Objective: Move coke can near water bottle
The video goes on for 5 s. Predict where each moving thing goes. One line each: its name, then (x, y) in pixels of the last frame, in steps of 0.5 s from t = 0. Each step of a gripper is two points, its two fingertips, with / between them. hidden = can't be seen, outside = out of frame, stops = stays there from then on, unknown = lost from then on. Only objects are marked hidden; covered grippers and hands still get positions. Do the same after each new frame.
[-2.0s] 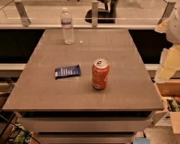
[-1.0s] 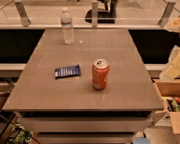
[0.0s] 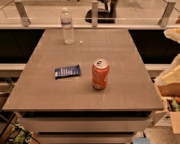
robot gripper with yellow fingers: (165, 33)/(156, 82) (164, 33)/(155, 82) (158, 38)/(149, 85) (150, 45)/(141, 89) (141, 51)/(132, 93) (133, 54)/(123, 94) (125, 55)/(117, 93) (117, 54)/(110, 92) (108, 54)/(103, 91) (101, 59)/(95, 83) (98, 61)/(92, 79)

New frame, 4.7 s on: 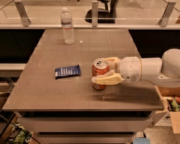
red coke can: (100, 74) (99, 74) (98, 73) (96, 69) (94, 58) (92, 47) (92, 38) (91, 31) (88, 29) stops
robot gripper with yellow fingers: (99, 61)/(92, 80) (98, 61)/(92, 78) (96, 60)/(90, 77) (94, 56)/(88, 72) (92, 45)/(86, 60) (90, 35)/(85, 48) (91, 26)/(85, 39) (90, 20)/(84, 31) (87, 18)/(81, 28) stops

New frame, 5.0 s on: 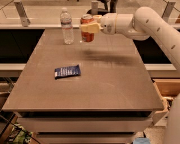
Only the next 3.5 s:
red coke can: (87, 28) (86, 30) (84, 30) (83, 32) (83, 34) (82, 35) stops
robot gripper with yellow fingers: (86, 18)/(80, 27) (85, 20)/(79, 29) (83, 21)/(77, 29) (82, 23)/(76, 30) (81, 25)/(75, 32) (80, 26)/(74, 33) stops

